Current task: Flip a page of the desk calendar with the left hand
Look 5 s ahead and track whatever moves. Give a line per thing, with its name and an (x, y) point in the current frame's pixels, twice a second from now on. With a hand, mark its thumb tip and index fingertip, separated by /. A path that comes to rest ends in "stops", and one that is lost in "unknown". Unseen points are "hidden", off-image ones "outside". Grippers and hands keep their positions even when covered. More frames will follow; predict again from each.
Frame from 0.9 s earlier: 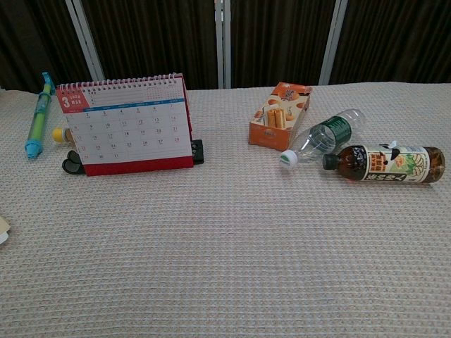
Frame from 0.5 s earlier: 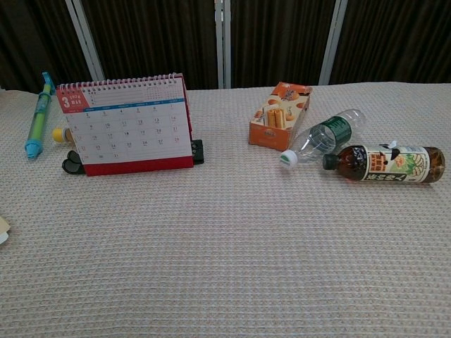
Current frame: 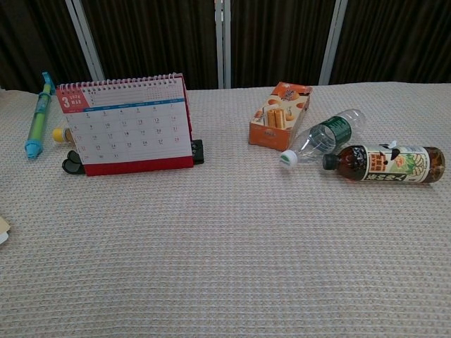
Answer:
March calendar page: (128, 120) (128, 120) (128, 120) (128, 120) (129, 120) (129, 120) (133, 118) (129, 88) (115, 40) (129, 43) (134, 66)
left robot hand: outside (11, 199)/(49, 130) (34, 210)/(67, 147) (48, 213)/(78, 151) (43, 216)/(76, 153) (50, 217)/(83, 155) (76, 211)/(106, 150) (94, 185)/(129, 120) (93, 101)/(125, 44) (113, 110)/(129, 37) (111, 113)/(133, 48)

